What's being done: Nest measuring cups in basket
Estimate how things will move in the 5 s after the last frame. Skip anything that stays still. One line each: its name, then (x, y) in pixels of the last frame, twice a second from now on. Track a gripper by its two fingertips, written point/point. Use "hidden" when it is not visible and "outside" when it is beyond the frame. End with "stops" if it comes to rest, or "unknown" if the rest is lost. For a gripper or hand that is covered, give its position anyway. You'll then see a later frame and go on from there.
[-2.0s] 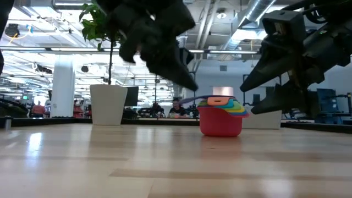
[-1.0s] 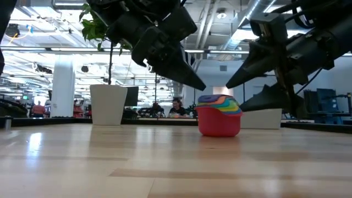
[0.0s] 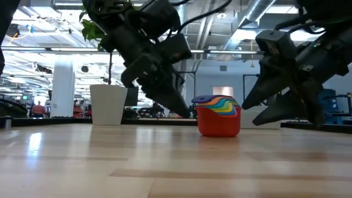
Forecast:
nested colorful measuring cups: (218, 115) (218, 115) (218, 115) (218, 115) (217, 115) (215, 114) (213, 112) (214, 110) (230, 103) (237, 86) (238, 71)
robot's left gripper: (189, 116)/(189, 116) (203, 100)/(203, 99) (193, 101)/(193, 100) (199, 112)/(199, 112) (206, 104)/(206, 104) (199, 111)/(199, 111) (201, 109)/(201, 109) (206, 105)/(206, 105) (188, 112)/(188, 112) (196, 94)/(196, 94) (177, 69)/(177, 69)
robot's right gripper: (240, 107)/(252, 124) (231, 110)/(237, 118) (235, 105)/(239, 111) (236, 83)/(250, 112) (204, 86)/(217, 122) (200, 97)/(212, 126) (202, 105)/(210, 124) (203, 107)/(210, 122) (213, 99)/(217, 108) (227, 79)/(230, 85) (224, 55)/(226, 62)

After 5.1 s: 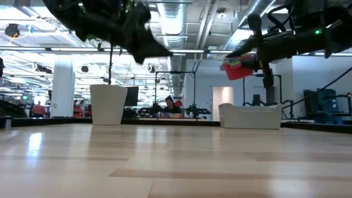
nested colorful measuring cups: (238, 68) (240, 70) (241, 76) (244, 85) (246, 95) (249, 104) (250, 106) (251, 109) (252, 111) stops
robot's left gripper: (173, 58)/(173, 58) (156, 28)/(155, 28) (164, 37)/(164, 37) (177, 76)/(177, 76) (180, 71)/(180, 71) stops
robot's right gripper: (225, 55)/(227, 62) (226, 58)/(228, 64) (227, 66)/(229, 71) (234, 90)/(237, 95) (238, 93)/(240, 98) (235, 96)/(237, 104) (228, 92)/(229, 102) (230, 98)/(231, 107) (232, 99)/(233, 109) (235, 103)/(238, 110) (233, 103)/(236, 111)

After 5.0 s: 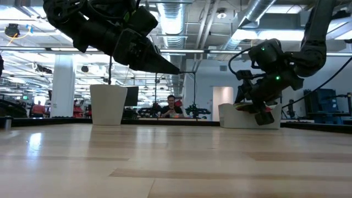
white plastic basket: (250, 116) (250, 116) (250, 116) (249, 112) (248, 110) (245, 112) (241, 114) stops
robot's left gripper: (179, 72)/(179, 72) (179, 72)/(179, 72) (179, 72)/(179, 72) (179, 72)/(179, 72) (178, 74)/(178, 74) (176, 73)/(176, 72) (168, 48)/(168, 48) (168, 48)/(168, 48) (168, 49)/(167, 49) (168, 47)/(168, 47) (166, 45)/(166, 45)
robot's right gripper: (233, 103)/(236, 111) (233, 102)/(237, 112) (232, 98)/(236, 112) (228, 101)/(230, 114) (230, 103)/(232, 115) (230, 99)/(230, 111) (235, 100)/(237, 113) (234, 96)/(235, 110) (235, 84)/(235, 99) (226, 83)/(226, 97) (224, 80)/(224, 95)

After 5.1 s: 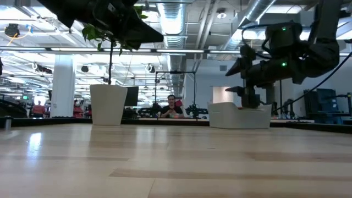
robot's left gripper: (163, 40)/(163, 39) (151, 27)/(151, 27) (148, 16)/(148, 16) outside (132, 17)/(132, 17) (119, 25)/(119, 24) (105, 27)/(105, 27) (101, 28)/(101, 28) (102, 32)/(102, 32) (103, 38)/(103, 37) (103, 39)/(102, 39)
robot's right gripper: (224, 75)/(224, 90) (229, 75)/(229, 90) (201, 30)/(200, 49) outside/(207, 3) (206, 13)/(204, 29) (232, 12)/(232, 13) (260, 8)/(260, 8) (295, 11)/(295, 12) (289, 23)/(289, 23) (288, 26)/(288, 26) (283, 36)/(283, 36)

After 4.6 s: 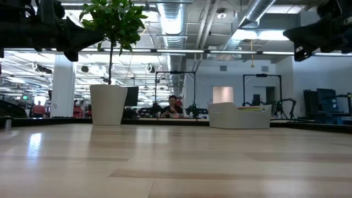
robot's left gripper: (103, 38)/(103, 37) (103, 40)/(102, 40) (102, 50)/(102, 50) (100, 50)/(99, 50) (94, 36)/(94, 36) (92, 46)/(92, 46) (94, 58)/(93, 58) stops
robot's right gripper: (286, 30)/(286, 30) (282, 40)/(282, 40) (281, 45)/(281, 45) (283, 45)/(282, 46) stops

